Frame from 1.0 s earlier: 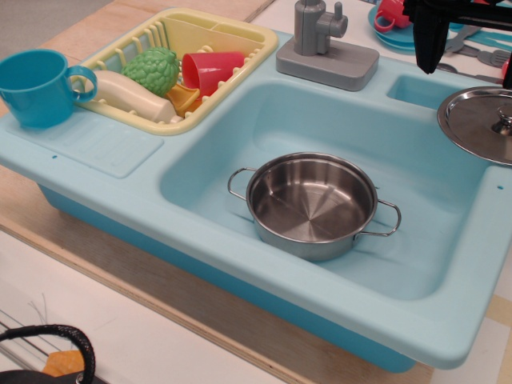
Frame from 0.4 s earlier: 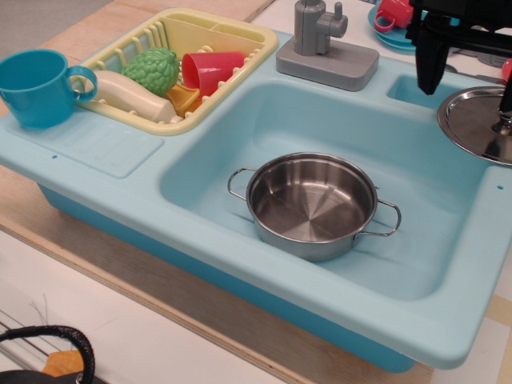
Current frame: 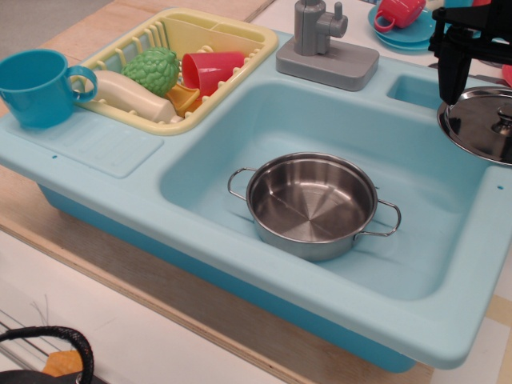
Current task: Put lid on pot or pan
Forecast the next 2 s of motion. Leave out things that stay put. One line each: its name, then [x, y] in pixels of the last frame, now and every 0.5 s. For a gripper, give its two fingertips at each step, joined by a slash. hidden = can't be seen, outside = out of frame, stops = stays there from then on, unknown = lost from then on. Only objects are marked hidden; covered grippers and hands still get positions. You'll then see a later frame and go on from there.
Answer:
steel pot lid: [502, 126] [503, 127] [504, 127] [476, 134] [415, 145]
black robot gripper: [450, 103]/[510, 122] [468, 114]/[510, 127] [486, 124]/[510, 132] [464, 134]/[489, 138] [400, 144]/[432, 146]

